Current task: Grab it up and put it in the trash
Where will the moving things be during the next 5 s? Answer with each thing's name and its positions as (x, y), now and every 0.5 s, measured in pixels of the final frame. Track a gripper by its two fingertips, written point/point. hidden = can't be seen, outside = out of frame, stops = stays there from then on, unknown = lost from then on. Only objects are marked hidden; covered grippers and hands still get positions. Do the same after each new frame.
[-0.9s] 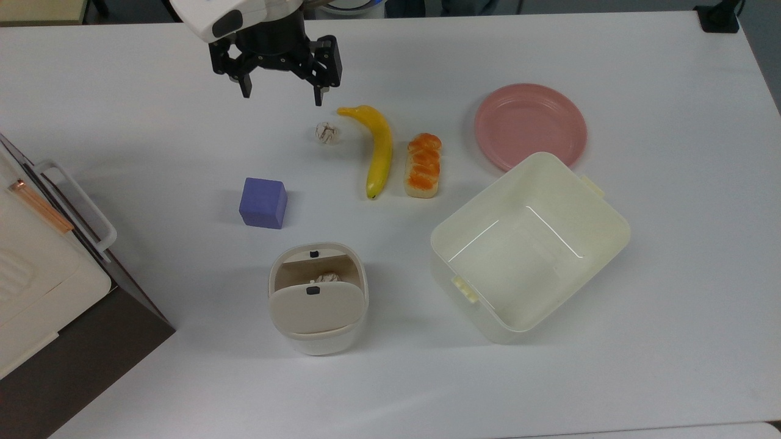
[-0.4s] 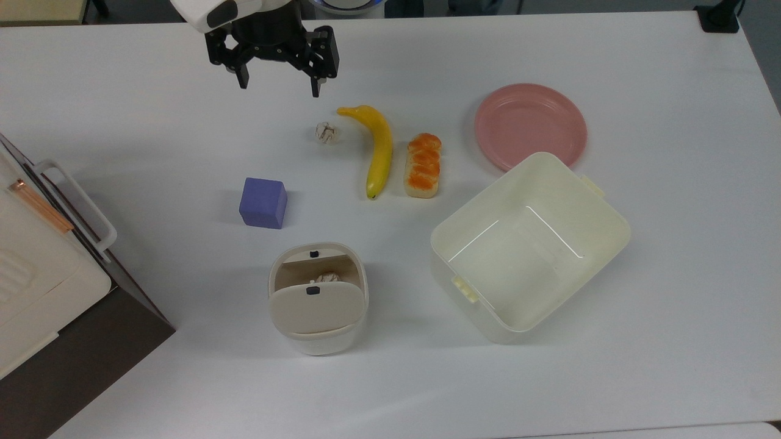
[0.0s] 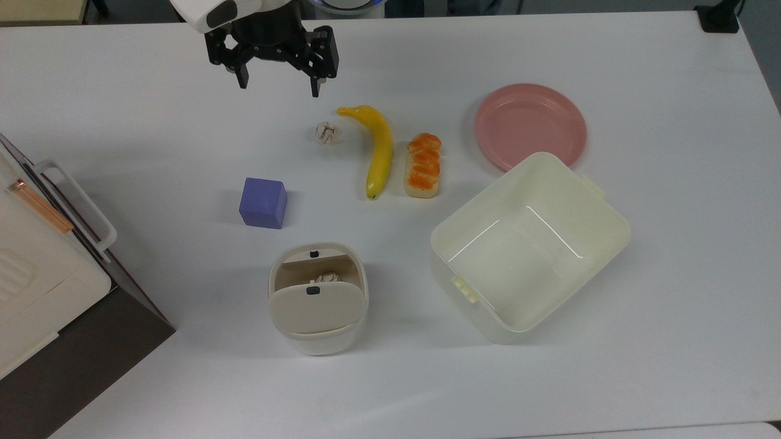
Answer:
crumpled paper ball: (327, 132) (327, 132) (327, 132) (327, 132) (327, 132) hidden (301, 146) (280, 180) hidden (303, 288) hidden
gripper: (248, 84)/(313, 91) (259, 87)/(322, 93) (291, 108)/(347, 109) (296, 139)/(344, 136) (304, 133)/(348, 128) (326, 135)/(342, 133) (317, 143)/(329, 141) (265, 189)/(281, 188) (261, 247)/(294, 251) (265, 254)/(332, 265) (266, 135)/(329, 148)

